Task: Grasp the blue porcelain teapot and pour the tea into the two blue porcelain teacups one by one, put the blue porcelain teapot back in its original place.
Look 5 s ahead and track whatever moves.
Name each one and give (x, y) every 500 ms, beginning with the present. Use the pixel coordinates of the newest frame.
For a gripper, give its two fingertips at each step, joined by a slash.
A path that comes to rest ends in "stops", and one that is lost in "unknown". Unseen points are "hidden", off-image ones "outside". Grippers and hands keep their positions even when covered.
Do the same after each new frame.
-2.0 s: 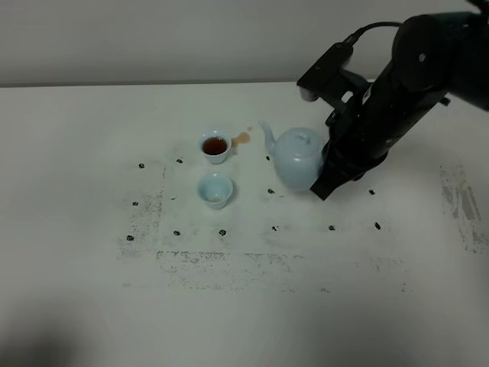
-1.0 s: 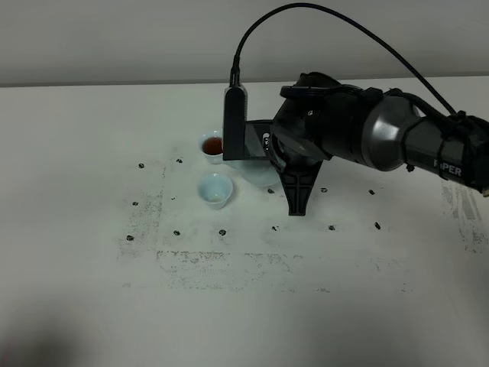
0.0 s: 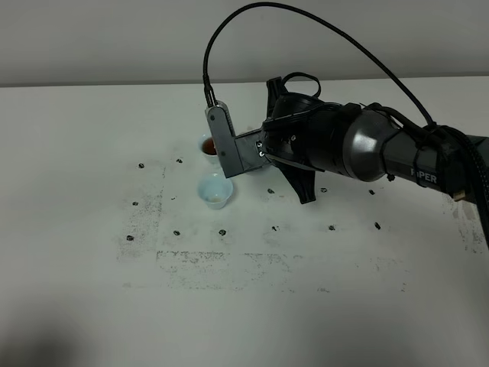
black robot gripper: (285, 145)/(283, 138) (286, 144)/(283, 137) (286, 143)/(283, 135) (284, 142)/(281, 134) (283, 141)/(280, 134) (281, 140)/(277, 132) (280, 137)/(276, 130) (280, 135)/(276, 127) (277, 135)/(274, 128) stops

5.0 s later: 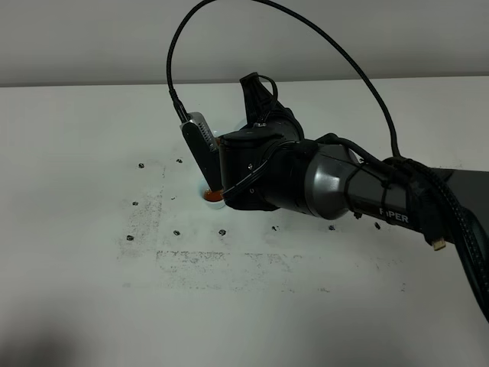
pale blue porcelain teapot: (249, 146) (248, 147) (248, 148) (248, 148) (246, 149) (245, 147) (245, 146) (245, 146) (245, 146) (256, 149) (293, 124)
black robot gripper: (276, 134)/(272, 126) (275, 135)/(271, 127) (275, 135)/(271, 128) (274, 136)/(270, 128) (272, 136)/(268, 128) (272, 134)/(268, 126) (272, 133)/(268, 126) (271, 133)/(267, 125) (272, 134)/(269, 127) (285, 152)/(284, 144) (315, 140)/(320, 133)

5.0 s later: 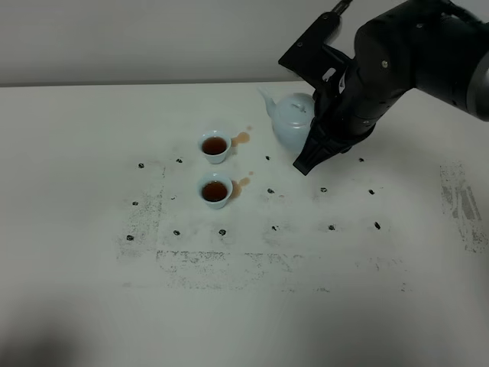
pale blue porcelain teapot: (296, 122) (274, 163) (271, 179) (270, 178) (271, 166) (274, 169) (276, 173) (274, 174) stops
black robot gripper: (318, 139)/(323, 132) (294, 183)/(300, 176) (291, 198)/(297, 192) (290, 196)/(296, 190) (291, 183)/(297, 177) (293, 187)/(299, 181) (294, 192)/(300, 186) (293, 193)/(299, 187) (292, 194)/(298, 188) (290, 198)/(301, 187) (283, 207)/(313, 178)

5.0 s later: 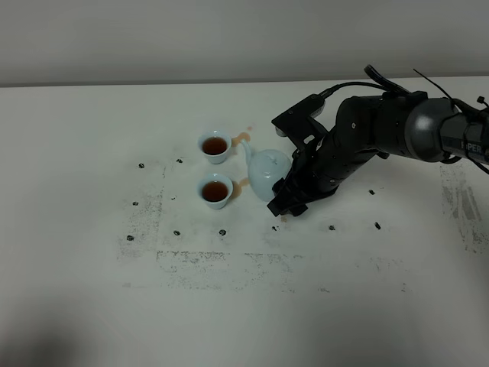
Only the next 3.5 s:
black robot gripper: (283, 207)/(313, 178) (297, 176)/(331, 155) (366, 149)/(406, 140) outside outside outside outside outside

